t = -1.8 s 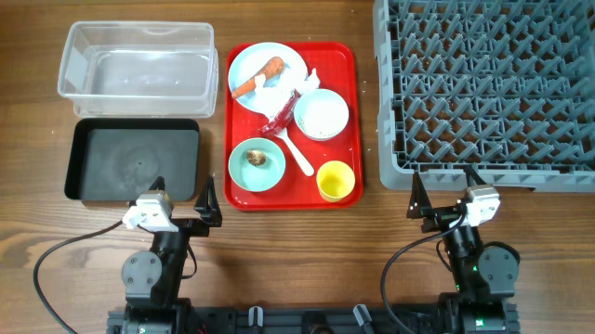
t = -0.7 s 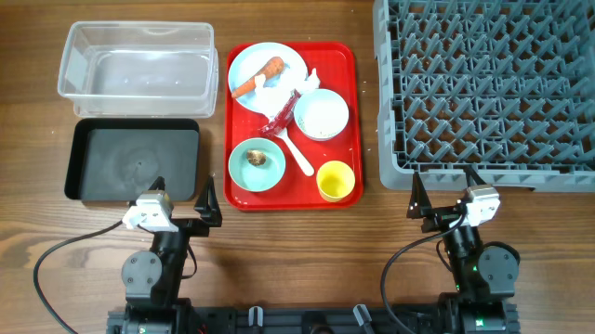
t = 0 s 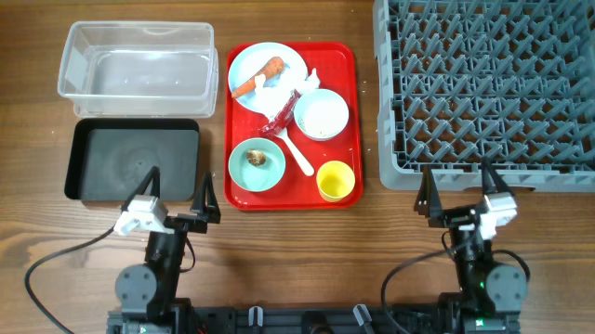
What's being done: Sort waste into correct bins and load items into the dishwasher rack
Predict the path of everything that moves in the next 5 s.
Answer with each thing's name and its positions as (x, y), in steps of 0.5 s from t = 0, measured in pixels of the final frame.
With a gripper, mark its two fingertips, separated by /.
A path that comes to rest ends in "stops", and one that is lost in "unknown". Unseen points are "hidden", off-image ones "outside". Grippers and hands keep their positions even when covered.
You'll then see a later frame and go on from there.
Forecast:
green bowl: (257, 164) (257, 164) (257, 164) (257, 164) (257, 164) (258, 164) (244, 147) (190, 143) (124, 151) (121, 145) (204, 152)
brown food scrap: (256, 158) (256, 158) (256, 158) (256, 158) (256, 158) hidden (232, 148) hidden hidden (116, 186) (108, 189)
robot's left gripper: (158, 167)/(206, 171) (151, 161)/(208, 186) (155, 118)/(213, 138) (192, 111)/(241, 110) (255, 144)/(286, 145) (280, 165)/(291, 167) (277, 170)/(277, 170) (191, 107)/(191, 107) (132, 144)/(132, 144) (117, 137)/(117, 137) (224, 124)/(224, 124)
robot's right gripper: (428, 165)/(481, 157) (451, 179)/(523, 160) (431, 143)/(500, 103) (396, 94)/(439, 79) (382, 94)/(419, 96) (386, 99)/(426, 102) stops

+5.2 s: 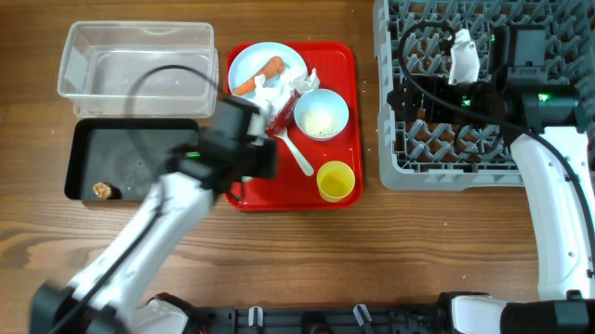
brown food scrap: (103, 190) (113, 181) (113, 181) (113, 181) (113, 181) (113, 181) hidden hidden hidden (113, 181) (113, 181)
light blue bowl: (321, 114) (321, 114) (321, 114) (321, 114) (321, 114) (301, 114) (251, 114) (201, 114) (176, 126) (166, 146) (165, 145)
white rice: (321, 120) (321, 120) (321, 120) (321, 120) (321, 120) (301, 119) (251, 118) (200, 117) (174, 131) (163, 156) (159, 169)
red wrapper: (281, 115) (281, 115) hidden hidden hidden (284, 117) (291, 121) (298, 125) stops
robot's left gripper: (267, 150)/(267, 150) (267, 168)/(284, 172) (290, 108)/(323, 118) (312, 102)/(342, 119) (340, 114)/(362, 128) (349, 122)/(349, 123) (347, 109)/(347, 109) (237, 103)/(237, 103) (210, 137)/(210, 137) (176, 139)/(176, 139) (162, 133)/(162, 133)
robot's right gripper: (389, 98)/(429, 102) (391, 98)/(432, 102) (396, 98)/(439, 102) (463, 89)/(500, 117) (462, 91)/(499, 118) stops

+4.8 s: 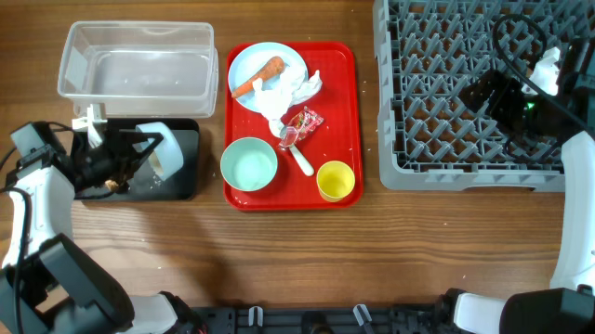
light blue bowl: (161, 150) (170, 138) (173, 141) (171, 140) (189, 129) (271, 93) (291, 109) (311, 126) (321, 133) (317, 128) (315, 127)
white rice: (156, 165) (163, 175) (163, 174) (163, 174) (162, 173) stops
large crumpled white napkin: (278, 96) (278, 96) (278, 96) (278, 96) (279, 95) (283, 93) (283, 92) (283, 91) (285, 89) (287, 88) (289, 86)
red wrapper: (301, 127) (301, 127) (301, 127) (301, 127) (301, 127) (300, 127) (296, 126) (292, 125) (290, 124) hidden (286, 121)
robot's left gripper: (162, 137)/(162, 137) (161, 128)/(161, 128) (161, 128)/(161, 128) (158, 128)/(158, 128) (166, 118)/(166, 118) (317, 109)/(317, 109) (337, 140)/(338, 141) (304, 117)/(344, 135) (269, 97)/(307, 112) (274, 107)/(301, 118) (280, 110)/(314, 127)

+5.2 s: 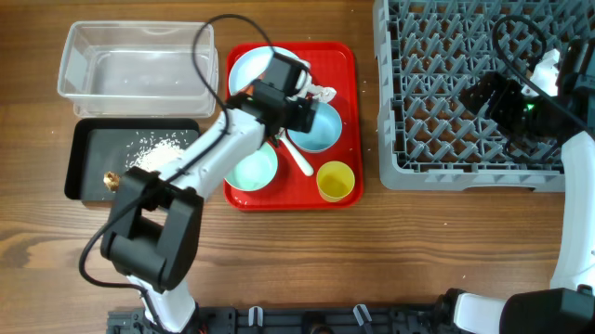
large crumpled white napkin: (289, 85) (292, 83) (293, 81) (299, 78) (299, 72) (208, 39) (147, 59) (146, 72) stops
light blue plate: (268, 82) (268, 82) (268, 82) (268, 82) (268, 82) (268, 82) (268, 82) (268, 82) (268, 82) (268, 85) (270, 94)
robot's left gripper: (272, 99)/(309, 110) (262, 102)/(296, 106) (265, 105)/(297, 110) (284, 111)/(292, 112) (291, 101)/(291, 101) (176, 35)/(177, 34) (144, 61)/(186, 47) (239, 84)/(275, 94) (254, 111)/(274, 119) (261, 117)/(280, 124) (283, 126)/(292, 130)

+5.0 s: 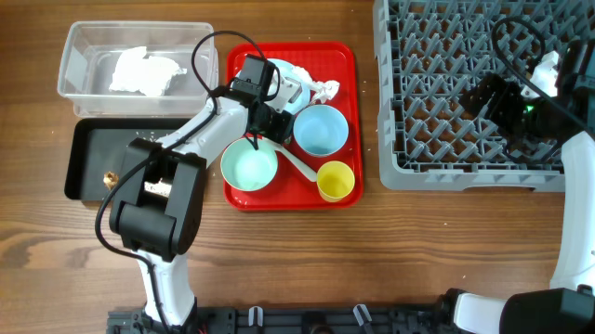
small twisted white tissue: (318, 86) (315, 83) (315, 83) (315, 83) (315, 83) (315, 83) (315, 83) (283, 82) (230, 78) (177, 75) (169, 74)
red wrapper: hidden hidden (227, 32) (168, 72) (143, 89) stops
robot's left gripper: (283, 126)/(292, 130) (289, 117)/(289, 117) (225, 62)/(225, 62) (144, 56)/(185, 42) (233, 59)/(274, 63) (280, 15)/(322, 29) (308, 69)/(333, 84) (319, 76)/(319, 76) outside (134, 39)/(181, 34) (230, 57)/(270, 66)

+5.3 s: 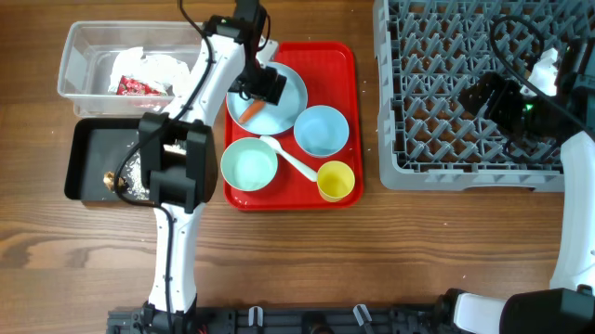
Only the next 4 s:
carrot: (262, 97) (267, 103) (245, 76) (176, 88) (120, 133) (115, 160) (121, 168) stops
robot's left gripper: (244, 91)/(279, 102) (268, 105)/(274, 106) (265, 76)/(271, 78) (168, 81)/(176, 81) (115, 130)/(122, 127) (117, 167)/(122, 163) (117, 167)/(138, 143) (160, 99)/(206, 84) (261, 125)/(303, 131)
robot's right gripper: (460, 98)/(498, 125) (460, 98)/(498, 125) (461, 97)/(498, 124) (460, 98)/(498, 125) (460, 97)/(498, 125) (461, 96)/(499, 123) (461, 96)/(499, 123) (456, 90)/(491, 117) (407, 99)/(446, 113)

